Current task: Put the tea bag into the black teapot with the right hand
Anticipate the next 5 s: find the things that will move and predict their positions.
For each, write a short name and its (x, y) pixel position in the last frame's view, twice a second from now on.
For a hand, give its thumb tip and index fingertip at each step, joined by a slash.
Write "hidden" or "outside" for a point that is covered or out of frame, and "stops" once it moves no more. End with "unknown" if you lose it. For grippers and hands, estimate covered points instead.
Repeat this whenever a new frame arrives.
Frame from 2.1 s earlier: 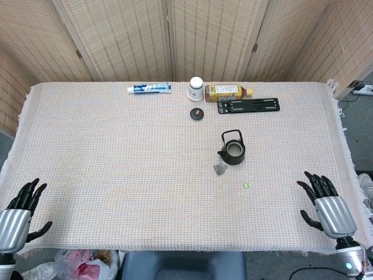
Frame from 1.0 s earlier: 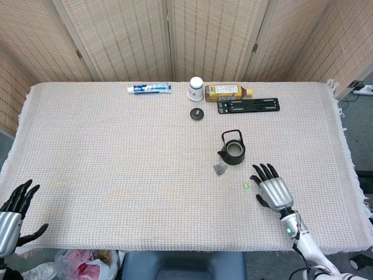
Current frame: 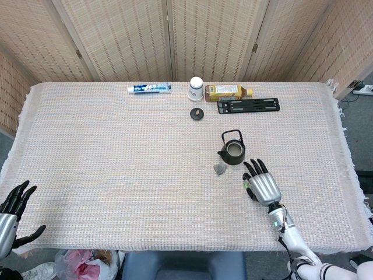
grey tea bag: (220, 169) (220, 169) (220, 169) (220, 169) (220, 169) (220, 169) (215, 172) (223, 161) (228, 147) (223, 146) (247, 152)
left robot hand: (45, 226)/(36, 187) (45, 226)/(36, 187) (45, 226)/(36, 187) (45, 226)/(36, 187) (45, 225)/(37, 186) (45, 225)/(37, 185) (45, 222)/(36, 183) (45, 220)/(37, 181) (47, 218)/(40, 179) (50, 216)/(43, 178) (50, 215)/(44, 177)
right robot hand: (247, 188)/(244, 179) (247, 188)/(244, 181) (246, 188)/(245, 184) (249, 186)/(248, 184) (247, 182)/(247, 180) (243, 177)/(243, 175) (233, 166)/(233, 163) (225, 150)/(226, 146) (231, 134)/(231, 130) (239, 134)/(240, 131) (247, 134)/(248, 131)

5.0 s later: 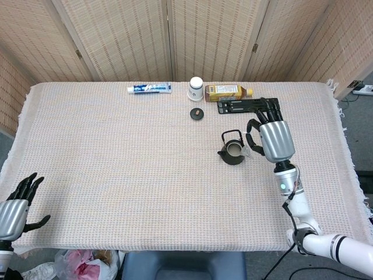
grey tea bag: (247, 152) (244, 149) (243, 148) (236, 148) stops
right robot hand: (247, 134)/(248, 131) (252, 133)/(253, 131) (250, 133)/(250, 131) (246, 134)/(246, 131) (245, 141)/(245, 134) (250, 149)/(242, 127) (258, 151)/(249, 137) (257, 157)/(249, 150) (256, 166)/(244, 144) (253, 167)/(240, 146) (248, 168)/(235, 149)

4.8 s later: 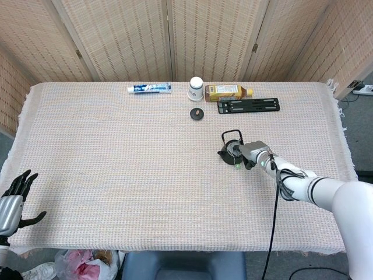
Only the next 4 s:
right robot hand: (248, 168)/(235, 148) (248, 169)/(235, 150) (248, 169)/(235, 149) (250, 166)/(236, 146) (249, 167)/(236, 147) (248, 169)/(235, 150) (250, 167)/(237, 148) (263, 162)/(249, 144) (287, 184)/(273, 160)

